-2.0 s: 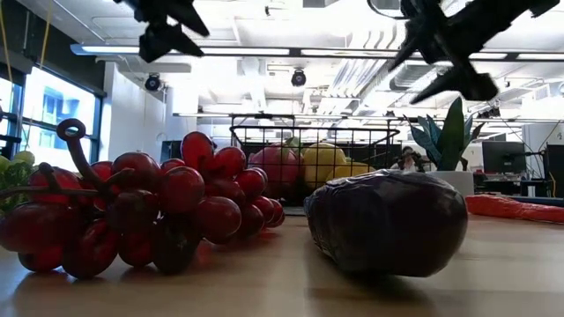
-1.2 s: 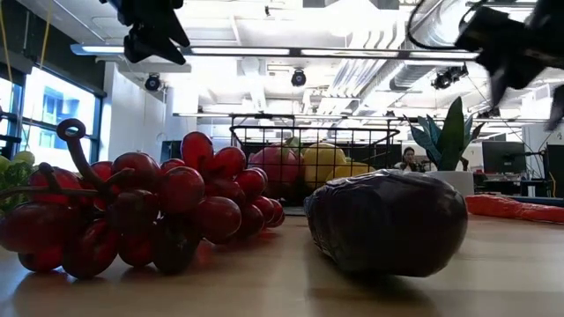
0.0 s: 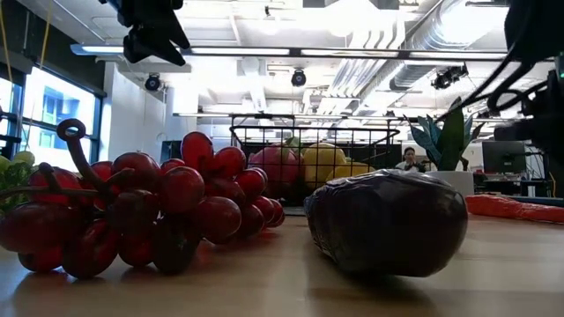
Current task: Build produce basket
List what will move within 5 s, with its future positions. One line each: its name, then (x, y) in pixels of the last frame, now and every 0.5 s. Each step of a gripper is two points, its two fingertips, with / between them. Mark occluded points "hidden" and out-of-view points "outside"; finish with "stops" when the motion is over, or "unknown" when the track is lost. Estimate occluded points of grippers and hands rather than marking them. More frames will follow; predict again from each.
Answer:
purple and green vegetable: hidden hidden hidden hidden (406, 89) (337, 68) (316, 58) (306, 37) (291, 37) (276, 57) (262, 95)
robot's right gripper: outside outside outside (474, 129)/(487, 130) (396, 91)/(405, 95) (332, 72)/(338, 76) (311, 60)/(316, 65) (306, 53)/(309, 56) (292, 20)/(294, 23) (272, 59)/(275, 62) (256, 99)/(259, 102)

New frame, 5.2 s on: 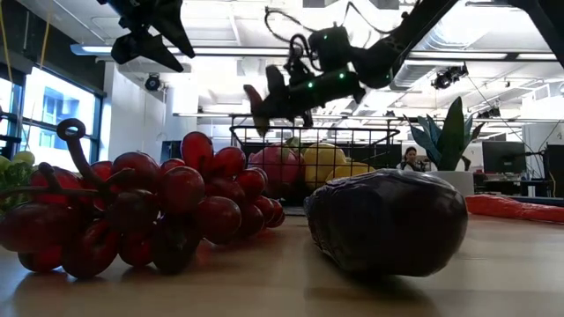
purple and green vegetable: (256, 110) (258, 130) (259, 150) (260, 166) stops
robot's left gripper: (183, 71)/(194, 60) (183, 71)/(194, 60) (183, 71)/(193, 60) (185, 70)/(192, 61) (179, 80)/(184, 74) (167, 97)/(172, 95) (157, 135)/(157, 135) (171, 155)/(166, 158) (168, 173)/(160, 179) (167, 189)/(160, 196) (168, 192)/(165, 195)
robot's right gripper: (253, 111)/(257, 114) (255, 125)/(261, 128) (256, 129)/(266, 135) (266, 107)/(276, 115) (283, 83)/(296, 93) (295, 62)/(308, 72) (308, 44)/(320, 55) (309, 46)/(321, 57) (312, 52)/(323, 62) stops

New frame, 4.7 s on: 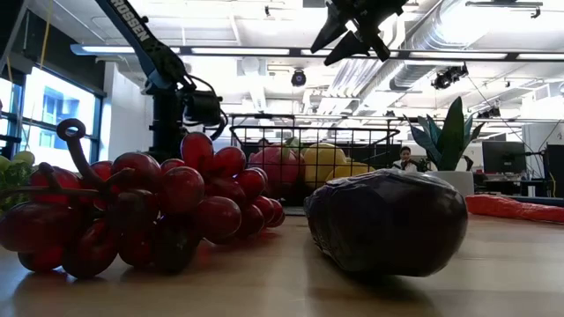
light green cucumber: hidden hidden hidden (188, 125) (222, 92) (245, 104) (267, 115) (267, 142) (265, 162) stops
robot's left gripper: (169, 191)/(162, 197) (167, 192)/(165, 195) (175, 174)/(174, 177) (199, 118)/(202, 119) (233, 62)/(237, 58) (258, 65)/(263, 60) (273, 102)/(278, 98) (272, 119)/(280, 115) (267, 111)/(277, 105) (256, 79)/(265, 72) (250, 82)/(259, 76)
robot's right gripper: (312, 52)/(324, 63) (312, 52)/(324, 63) (311, 51)/(324, 63) (311, 52)/(323, 65) (312, 54)/(325, 68) (313, 53)/(326, 68) (316, 55)/(329, 70) (337, 72)/(352, 86) (369, 85)/(388, 96) (407, 99)/(427, 106) (479, 106)/(496, 105)

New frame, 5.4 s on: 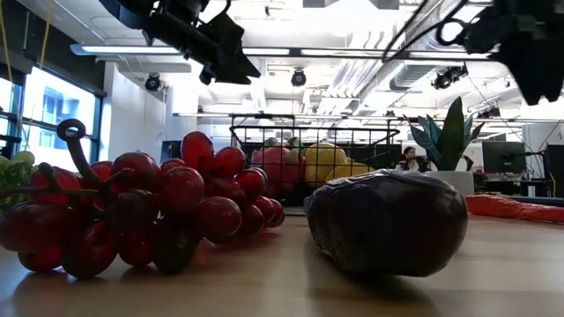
red-orange carrot: (523, 209) (523, 209) (523, 209) (523, 209) (523, 209) (525, 209) (517, 201) (470, 157) (392, 110) (311, 68) (284, 68)
robot's left gripper: (250, 82)/(259, 76) (250, 82)/(259, 76) (249, 85)/(258, 79) (248, 87)/(256, 81) (248, 87)/(256, 81) (249, 86)/(256, 82) (249, 86)/(256, 82) (245, 88)/(254, 84) (244, 84)/(253, 81) (236, 66)/(244, 62) (217, 72)/(224, 67)
robot's right gripper: (534, 105)/(553, 101) (548, 113)/outside (528, 147)/outside (511, 161)/(551, 169) (529, 201)/outside (536, 224)/outside (541, 219)/(544, 219) (484, 164)/(486, 164) (363, 107)/(365, 108) (297, 73)/(297, 74) (291, 53)/(292, 54)

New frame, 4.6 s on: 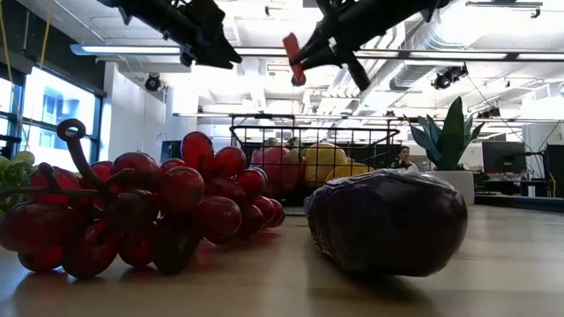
red-orange carrot: (294, 59) (282, 71) (269, 82) (260, 99) (258, 116) (254, 147) (252, 161) stops
robot's left gripper: (232, 66)/(240, 61) (216, 73)/(223, 67) (215, 73)/(222, 68) (215, 73)/(222, 68) (214, 74)/(222, 69) (214, 74)/(222, 69) (209, 79)/(216, 74) (188, 83)/(195, 73) (158, 91)/(171, 76) (124, 94)/(140, 77) (91, 130)/(115, 115)
robot's right gripper: (292, 67)/(293, 68) (288, 54)/(289, 55) (267, 91)/(268, 91) (254, 113)/(255, 114) (255, 130)/(256, 131) (251, 127)/(262, 135) (242, 112)/(255, 124) (248, 98)/(262, 106) (260, 75)/(272, 81) (265, 80)/(277, 86) (271, 85)/(283, 91)

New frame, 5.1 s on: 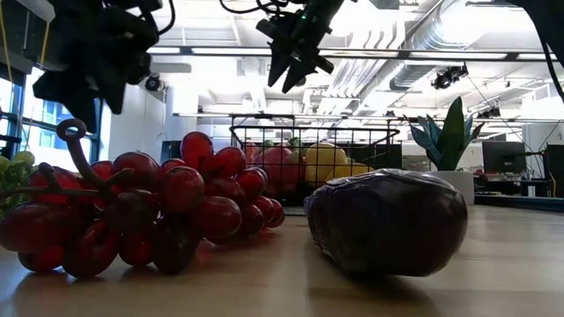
dark green cucumber: hidden hidden hidden hidden hidden hidden hidden (255, 64) (256, 46) (258, 31) (263, 23)
robot's left gripper: (95, 133)/(119, 117) (104, 157)/(129, 145) (107, 174)/(133, 166) (100, 195)/(126, 192) (110, 195)/(124, 194) (178, 156)/(188, 148) (235, 108)/(241, 96) (249, 84)/(254, 74) (255, 56)/(257, 47) (260, 32)/(260, 20) (265, 28)/(265, 16)
robot's right gripper: (271, 85)/(283, 91) (271, 86)/(284, 91) (272, 86)/(285, 92) (274, 87)/(286, 92) (273, 85)/(285, 92) (278, 74)/(290, 82) (290, 53)/(301, 62) (297, 29)/(309, 41) (285, 13)/(296, 31) (273, 4)/(289, 29) outside/(285, 20)

